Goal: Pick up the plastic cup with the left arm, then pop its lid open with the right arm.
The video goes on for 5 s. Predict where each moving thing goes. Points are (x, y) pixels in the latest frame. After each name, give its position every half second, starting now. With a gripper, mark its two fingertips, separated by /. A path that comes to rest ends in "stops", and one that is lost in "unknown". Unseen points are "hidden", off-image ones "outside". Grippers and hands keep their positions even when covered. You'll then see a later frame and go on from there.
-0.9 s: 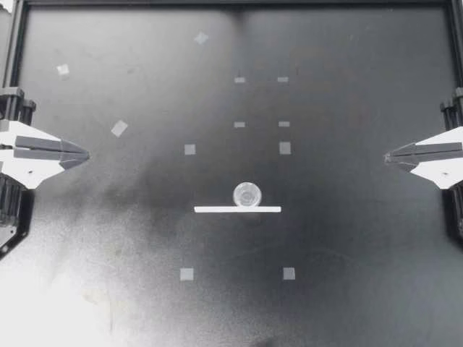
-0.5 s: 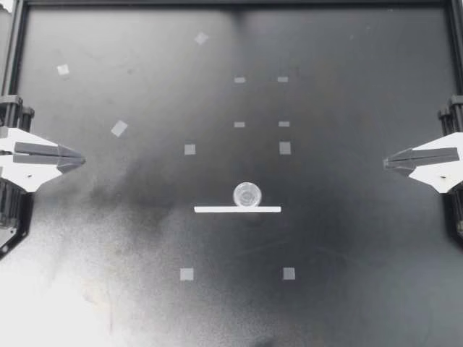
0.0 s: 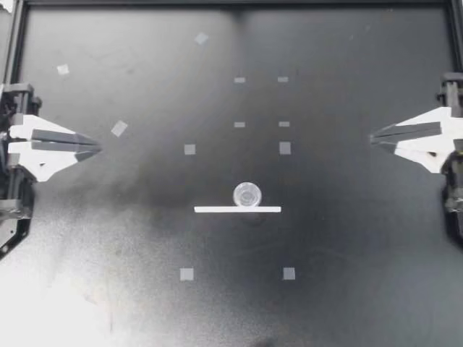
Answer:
clear plastic lid: (247, 195) (247, 195) (247, 195) (247, 195) (247, 195) (247, 195) (247, 195) (248, 197) (253, 200) (257, 200) (258, 198)
robot's left gripper: (86, 145)/(86, 145) (131, 146)/(131, 161) (158, 146)/(159, 179) (191, 157)/(193, 192) (211, 168)/(211, 202) (221, 168)/(221, 205) (231, 171)/(231, 207) (238, 173)/(238, 209) (239, 173)/(239, 209) (239, 173)/(239, 208) (240, 178)/(240, 206)
robot's right gripper: (382, 135)/(382, 135) (323, 151)/(323, 151) (292, 164)/(292, 164) (268, 181)/(268, 181) (263, 186)/(263, 186) (263, 190)/(263, 190) (259, 190)/(259, 190) (261, 193)/(261, 193) stops

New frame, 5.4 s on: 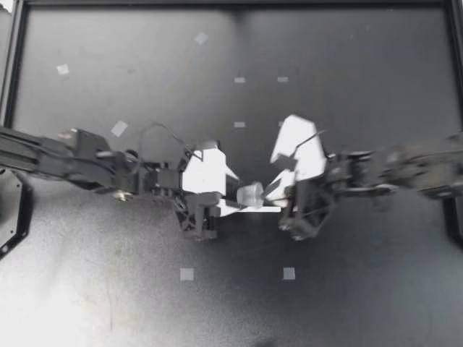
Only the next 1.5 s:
clear plastic cup: (250, 196) (244, 185) (238, 173) (235, 166)
clear plastic lid: (259, 196) (232, 220) (206, 244) (190, 259)
robot's left gripper: (242, 182)/(242, 195) (230, 158)/(230, 175) stops
robot's right gripper: (269, 192)/(269, 190) (304, 156)/(302, 151) (295, 175)/(263, 166) (328, 178)/(310, 126)

